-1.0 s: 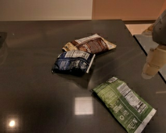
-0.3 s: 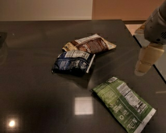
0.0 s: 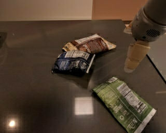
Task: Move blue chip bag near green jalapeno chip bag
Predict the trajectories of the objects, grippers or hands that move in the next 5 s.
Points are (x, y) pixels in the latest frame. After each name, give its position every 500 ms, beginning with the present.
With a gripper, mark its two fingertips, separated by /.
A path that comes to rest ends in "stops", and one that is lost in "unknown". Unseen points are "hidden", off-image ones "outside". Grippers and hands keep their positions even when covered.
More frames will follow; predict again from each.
blue chip bag: (74, 62) (74, 62) (74, 62) (74, 62) (74, 62) (74, 62) (73, 63) (73, 62) (73, 62) (84, 59) (95, 56)
robot gripper: (128, 71)/(125, 31) (110, 70)/(108, 33) (98, 71)/(96, 37) (87, 73)/(87, 40) (77, 76)/(78, 44) (75, 76)/(77, 49) (75, 73)/(77, 54) (76, 66)/(77, 60) (78, 62)/(78, 58) (89, 57)/(88, 53) (100, 52)/(99, 48)

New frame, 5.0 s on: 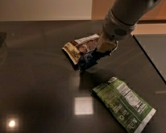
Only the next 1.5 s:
blue chip bag: (95, 56) (109, 61) (119, 66) (123, 71)
robot gripper: (100, 52)/(99, 48) (113, 56)/(111, 52) (123, 61)/(121, 56) (128, 67)/(126, 62)

